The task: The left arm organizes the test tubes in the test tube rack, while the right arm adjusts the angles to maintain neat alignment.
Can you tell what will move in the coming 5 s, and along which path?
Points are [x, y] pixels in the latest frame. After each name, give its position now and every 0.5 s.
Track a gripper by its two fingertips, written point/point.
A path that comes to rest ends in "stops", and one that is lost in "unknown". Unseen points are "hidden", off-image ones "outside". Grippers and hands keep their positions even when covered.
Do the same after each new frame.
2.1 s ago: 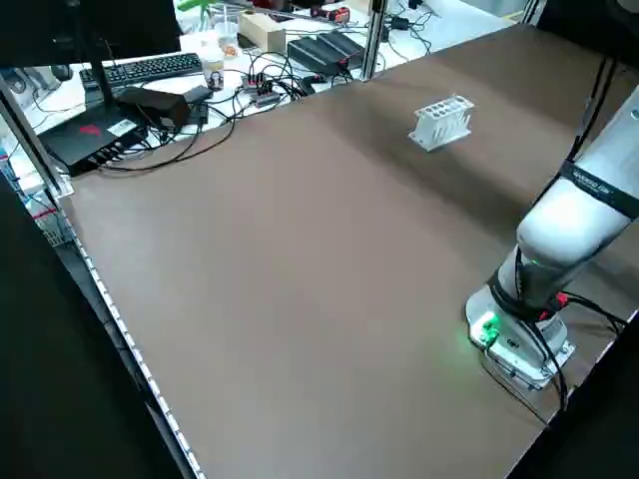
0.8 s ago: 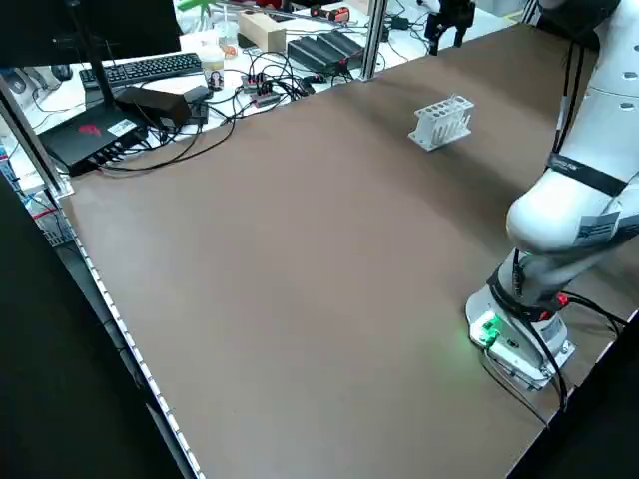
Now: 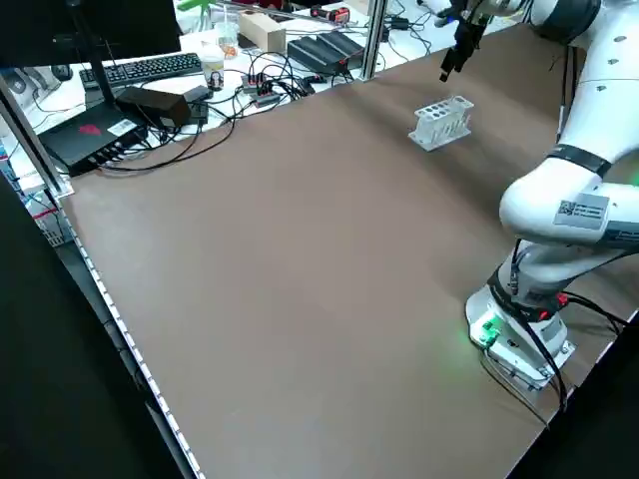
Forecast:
left gripper: [443, 81]/[458, 71] [445, 88]/[458, 80] [446, 96]/[458, 89] [447, 103]/[458, 97] stops

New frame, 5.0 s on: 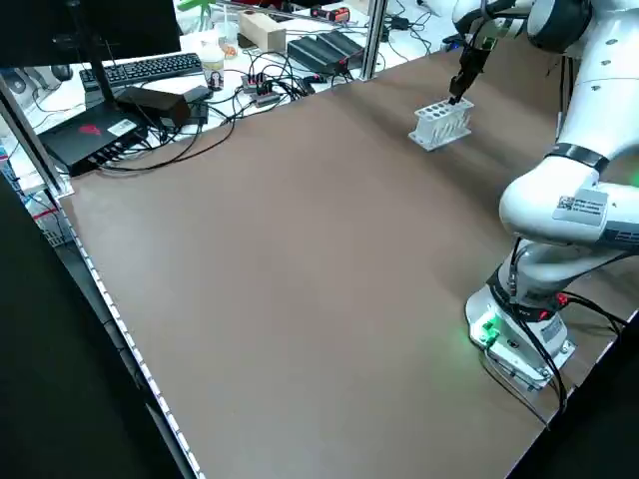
clear test tube: [450, 115] [450, 115] [450, 115] [450, 115] [450, 113] [450, 112] [450, 112] [450, 111] [451, 107] [452, 101] [453, 94]
left gripper: [451, 104]/[456, 101] [451, 104]/[456, 101] [451, 104]/[456, 101] [451, 104]/[456, 101] [451, 102]/[456, 99] [451, 100]/[455, 98] [451, 100]/[455, 97] [451, 99]/[455, 97] [452, 95]/[456, 93] [453, 88]/[458, 86] [454, 81]/[459, 79]

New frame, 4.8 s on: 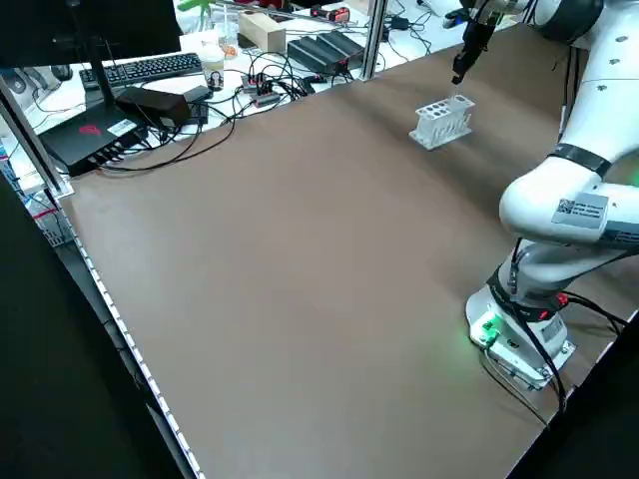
clear test tube: [453, 97] [453, 91] [453, 85] [451, 83] [447, 83] [445, 84] [446, 86] [447, 88] [447, 90] [446, 96] [445, 103]
left gripper: [454, 84]/[459, 82] [454, 78]/[459, 76] [454, 71]/[459, 70] [452, 69]/[457, 68] [449, 69]/[453, 68] [447, 70]/[451, 68] [448, 72]/[452, 70] [449, 74]/[454, 72] [449, 76]/[454, 74] [446, 73]/[455, 69] [442, 70]/[456, 64]

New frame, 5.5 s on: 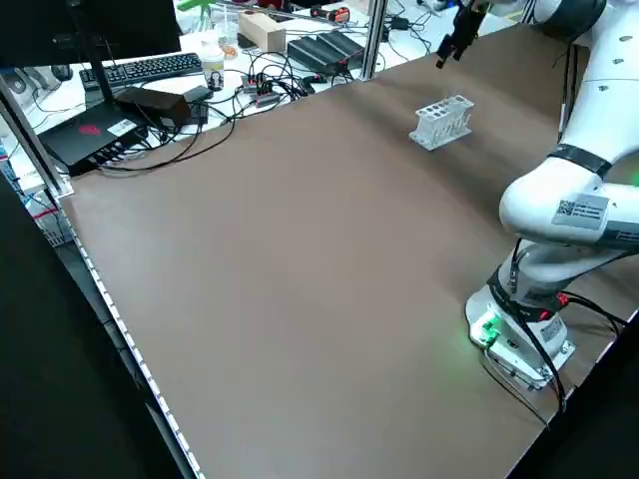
left gripper: [439, 68]/[456, 60] [420, 44]/[445, 37] [399, 23]/[431, 17] [371, 18]/[403, 12] [351, 16]/[385, 9] [355, 20]/[389, 12] [358, 23]/[393, 13] [360, 22]/[395, 13] stops
right gripper: outside outside outside outside [480, 70]/[484, 71] [461, 72]/[465, 73] [447, 74]/[450, 76] [445, 79]/[448, 81] [443, 84]/[446, 86] stops

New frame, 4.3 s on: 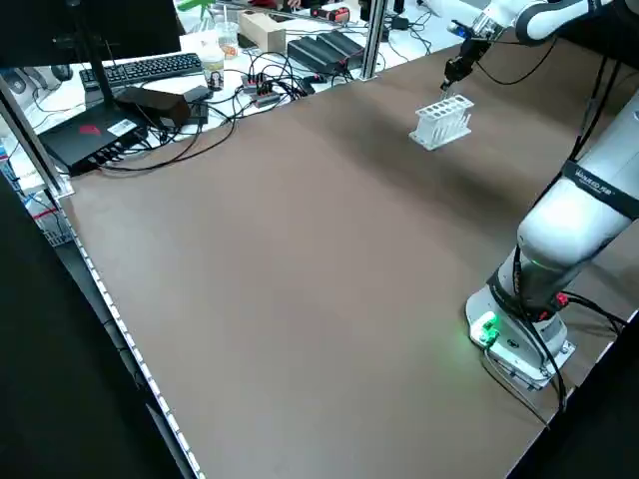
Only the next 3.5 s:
right gripper: [441, 88]/[445, 90] [441, 90]/[445, 92] [441, 85]/[445, 87] [462, 62]/[466, 64] [497, 28]/[501, 30] outside outside outside

